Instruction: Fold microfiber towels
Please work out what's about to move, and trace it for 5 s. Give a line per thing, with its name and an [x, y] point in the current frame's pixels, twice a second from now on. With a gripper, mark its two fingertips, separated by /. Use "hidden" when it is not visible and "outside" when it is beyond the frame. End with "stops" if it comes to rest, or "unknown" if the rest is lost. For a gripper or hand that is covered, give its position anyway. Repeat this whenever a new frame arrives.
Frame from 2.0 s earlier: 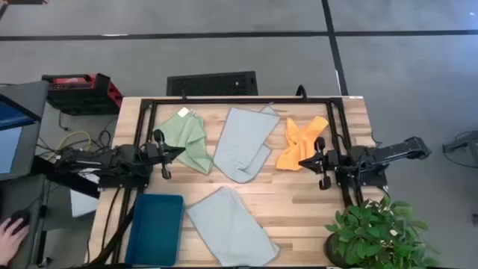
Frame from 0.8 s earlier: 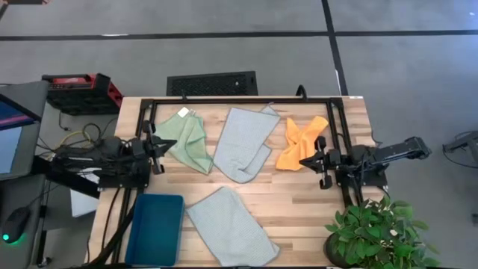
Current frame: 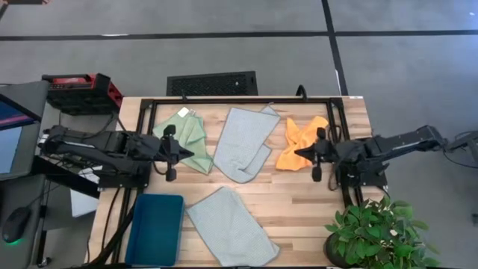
robot's right gripper: [294, 152]/[294, 152] [284, 151]/[284, 150] [274, 140]/[275, 140] [263, 124]/[266, 121] [270, 121]/[274, 115] [272, 118]/[276, 114] [272, 117]/[276, 114] [272, 120]/[276, 117] [271, 122]/[272, 120] stops

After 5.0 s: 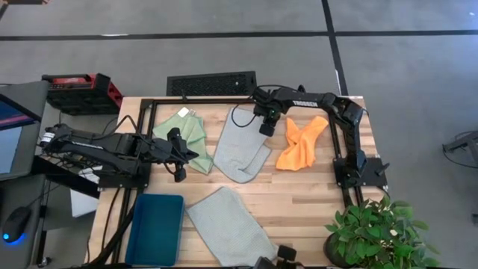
robot's left gripper: [199, 155]/[199, 155] [199, 155]/[199, 155] [199, 155]/[199, 155] [201, 156]/[201, 156] [213, 151]/[214, 156] [225, 148]/[225, 155] [234, 149]/[235, 155] [238, 143]/[239, 148] [237, 138]/[239, 144] [235, 136]/[238, 141] [229, 138]/[232, 143]
robot's right gripper: [269, 123]/[270, 119] [271, 120]/[273, 116] [271, 123]/[273, 119] [269, 124]/[269, 123] [261, 133]/[261, 133] [258, 147]/[258, 147] [254, 145]/[254, 145] [250, 142]/[250, 142] [247, 141]/[247, 141] [242, 137]/[242, 136] [242, 134]/[242, 134]

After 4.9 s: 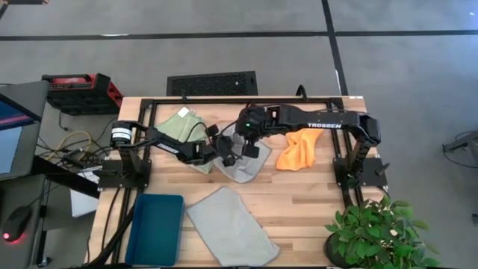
grey microfiber towel: [241, 152] [242, 151] [242, 152] [241, 155] [237, 161] [235, 164] stops
robot's left gripper: [230, 137]/[233, 142] [228, 139]/[228, 140] [221, 142]/[221, 142] [213, 158]/[213, 158] [210, 176]/[210, 176] [209, 184]/[209, 184] stops
robot's right gripper: [242, 135]/[242, 134] [243, 134]/[243, 133] [258, 135]/[258, 134] [253, 145]/[253, 145] [256, 167]/[256, 167] [252, 180]/[251, 173] [240, 171]/[239, 161] [240, 171]/[239, 162] [237, 173]/[236, 165] [236, 170]/[235, 163] [239, 164]/[239, 163]

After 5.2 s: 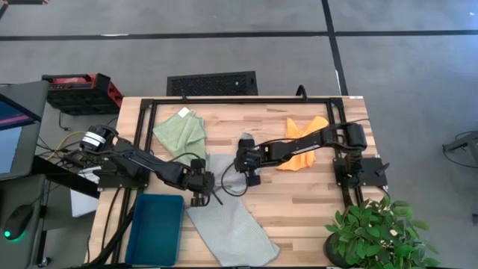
grey microfiber towel: [233, 166] [235, 164] [233, 155] [227, 122] [227, 116] [231, 130] [234, 144] [236, 157] [237, 160] [236, 157] [236, 154]
robot's left gripper: [209, 184]/[209, 184] [208, 171]/[208, 171] [199, 132]/[199, 132] [191, 97]/[191, 97] [202, 116]/[202, 116] [205, 154]/[205, 154] [206, 189]/[206, 189] [206, 204]/[206, 204] [198, 177]/[198, 177] [197, 159]/[197, 159] [198, 151]/[198, 151]
robot's right gripper: [240, 164]/[240, 164] [246, 144]/[246, 144] [260, 109]/[260, 109] [272, 76]/[272, 76] [273, 93]/[273, 93] [278, 135]/[278, 135] [280, 168]/[280, 168] [280, 184]/[280, 184] [273, 161]/[273, 161] [273, 138]/[273, 138] [271, 132]/[271, 132]

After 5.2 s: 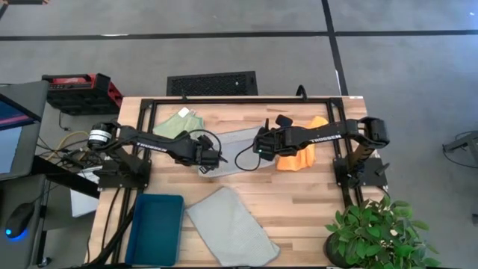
robot's left gripper: [198, 149]/[198, 149] [198, 145]/[200, 147] [195, 135]/[199, 142] [195, 133]/[199, 140] [215, 150]/[215, 158] [216, 144]/[216, 151] [214, 134]/[216, 141] [212, 135]/[215, 141] stops
robot's right gripper: [271, 132]/[271, 132] [267, 135]/[270, 130] [266, 137]/[271, 127] [265, 140]/[269, 131] [264, 141]/[268, 132] [264, 141]/[268, 132] [263, 141]/[267, 132] [261, 148]/[264, 138] [259, 159]/[258, 149] [266, 152]/[265, 143] [264, 140]/[264, 130]

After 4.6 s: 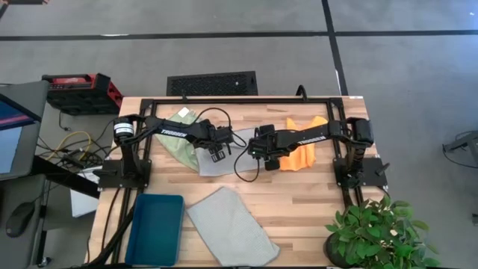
grey microfiber towel: [235, 151] [235, 151] [235, 151] [235, 151] [235, 151] [235, 151] [230, 152] [221, 152] [215, 152] stops
robot's left gripper: [213, 138]/[216, 145] [213, 138]/[216, 145] [212, 136]/[215, 142] [215, 131]/[218, 138] [211, 145]/[213, 154] [206, 152]/[209, 160] [203, 158]/[206, 166] stops
robot's right gripper: [266, 150]/[264, 141] [262, 136]/[262, 127] [262, 121]/[263, 112] [261, 152]/[259, 142] [271, 168]/[267, 159] [272, 161]/[271, 155] [260, 152]/[260, 151] [230, 144]/[230, 144] [222, 131]/[222, 131] [213, 139]/[213, 139] [207, 150]/[207, 148]

